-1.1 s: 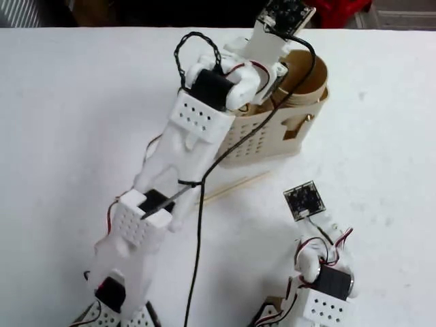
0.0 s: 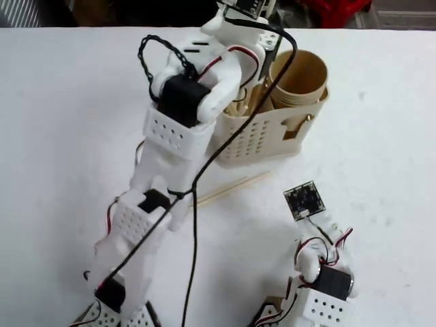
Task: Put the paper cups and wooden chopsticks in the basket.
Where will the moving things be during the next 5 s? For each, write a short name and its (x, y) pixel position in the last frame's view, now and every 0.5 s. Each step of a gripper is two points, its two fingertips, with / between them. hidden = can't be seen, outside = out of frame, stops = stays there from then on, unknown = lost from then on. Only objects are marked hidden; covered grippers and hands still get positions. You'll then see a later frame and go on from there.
wooden chopstick: (190, 204) (190, 204) (190, 204) (190, 204) (190, 204) (201, 178) (219, 134) (237, 91) (266, 45) (270, 55) (261, 70)
wooden chopstick: (215, 198) (215, 198) (215, 198) (215, 198) (215, 198) (224, 170) (239, 123) (255, 76) (277, 35) (279, 46) (268, 62)
left gripper: (251, 65)/(268, 71) (180, 78)/(198, 83) (109, 90)/(127, 95) (144, 179)/(154, 188) (170, 198)/(177, 209) (190, 182)/(196, 193) (206, 144)/(212, 152) (221, 105)/(228, 111) (260, 52)/(267, 56) (261, 66)/(268, 70) (212, 91)/(224, 93)

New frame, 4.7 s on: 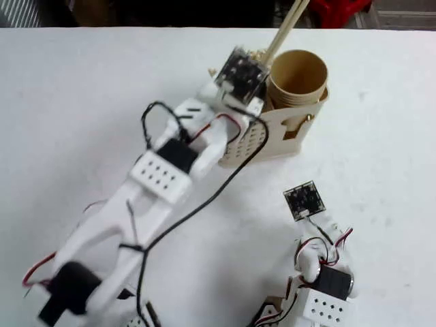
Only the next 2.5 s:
wooden chopstick: (264, 62) (259, 75) (253, 87) (250, 95) stops
wooden chopstick: (272, 53) (265, 69) (258, 84) (254, 93) stops
left gripper: (252, 77)/(260, 81) (185, 101)/(200, 101) (119, 125)/(140, 121) (82, 150)/(105, 146) (90, 179)/(107, 177) (97, 208)/(109, 208)

